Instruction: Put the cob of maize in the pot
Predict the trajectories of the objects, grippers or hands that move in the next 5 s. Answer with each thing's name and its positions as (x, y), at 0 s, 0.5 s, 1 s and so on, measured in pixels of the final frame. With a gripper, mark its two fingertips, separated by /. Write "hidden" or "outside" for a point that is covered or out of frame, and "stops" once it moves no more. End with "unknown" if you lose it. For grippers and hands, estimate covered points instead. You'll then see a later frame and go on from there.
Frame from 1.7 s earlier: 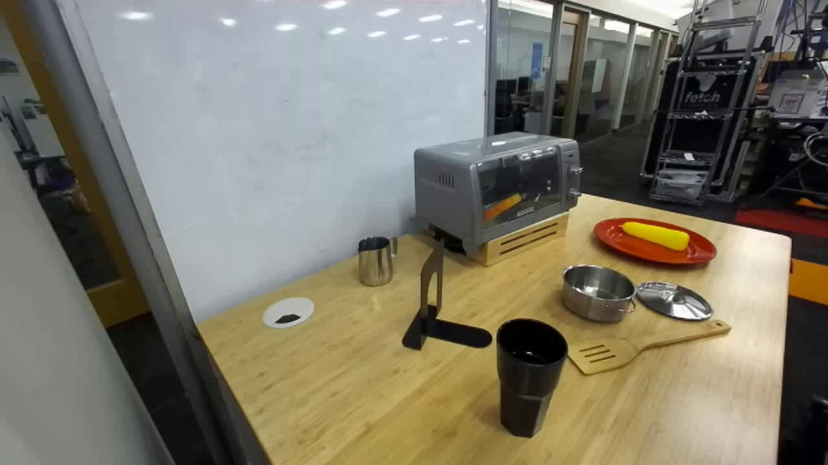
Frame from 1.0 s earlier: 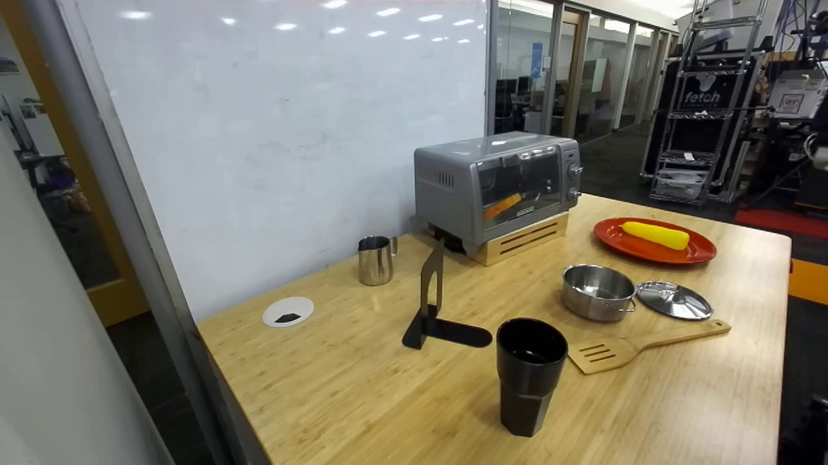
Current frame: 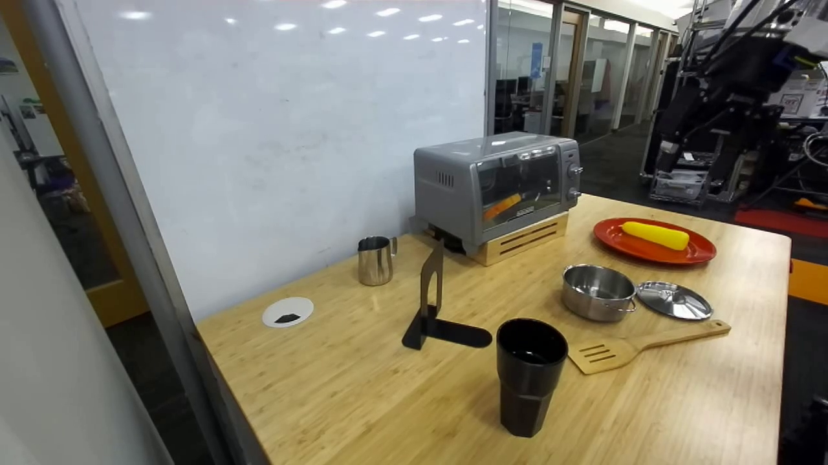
gripper: (713, 177)/(666, 171) (711, 171)/(663, 166) (707, 168)/(660, 163) (701, 148)/(657, 141) (698, 147)/(660, 147) (696, 168)/(658, 171) (694, 167)/(656, 170) (692, 192)/(658, 197) (690, 201)/(665, 213) (679, 209)/(657, 221) (687, 220)/(671, 232)

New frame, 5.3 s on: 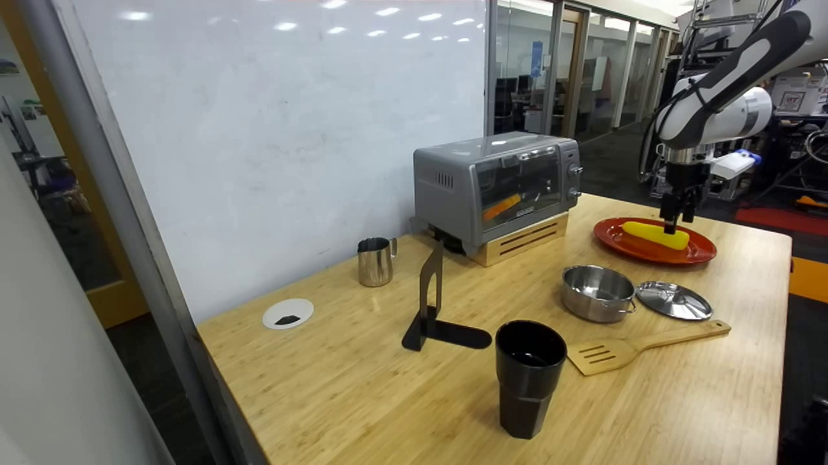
yellow corn cob: (656, 235) (656, 235) (656, 235) (656, 235) (654, 233) (651, 228) (649, 229) (642, 230) (630, 239) (618, 250) (604, 258)
gripper: (687, 221)/(672, 233) (677, 221)/(660, 233) (676, 221)/(659, 233) (671, 231)/(655, 243) (660, 237)/(653, 243) (656, 230)/(652, 236) (652, 230)/(653, 237) (642, 232)/(647, 241) (627, 231)/(633, 240) (615, 247)/(622, 257) (602, 260)/(608, 270)

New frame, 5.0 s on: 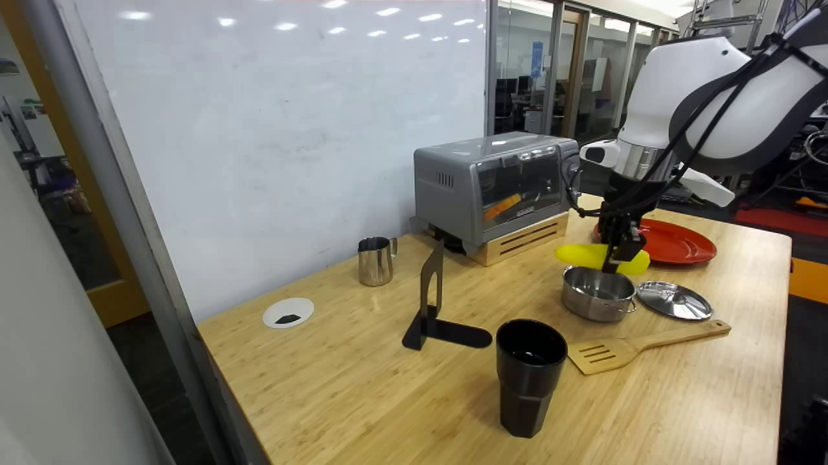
yellow corn cob: (604, 258) (593, 256) (590, 258) (585, 265) (580, 271) (580, 271) (590, 276) (608, 278) stops
small steel pot: (598, 293) (598, 293) (598, 293) (596, 291) (592, 288) (591, 286) (595, 289) (611, 287) stops
gripper: (602, 260)/(608, 270) (589, 257)/(593, 267) (589, 262)/(593, 271) (583, 269)/(587, 279) (576, 275)/(581, 285) (575, 275)/(581, 285) (586, 276)/(599, 297) (602, 264)/(622, 296) (613, 257)/(637, 291) (615, 246)/(639, 281) (655, 224)/(678, 255)

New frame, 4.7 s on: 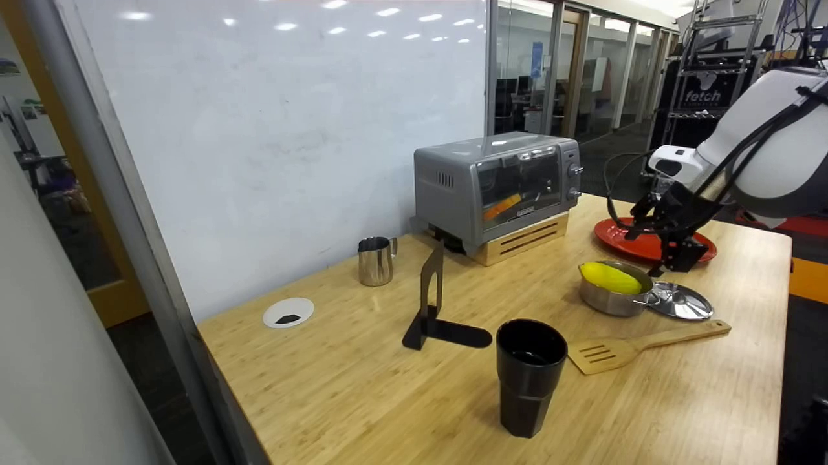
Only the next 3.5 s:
gripper: (629, 239)/(652, 273) (653, 222)/(677, 253) (647, 216)/(670, 247) (646, 177)/(672, 204) (659, 153)/(662, 175) (666, 156)/(664, 177) stops

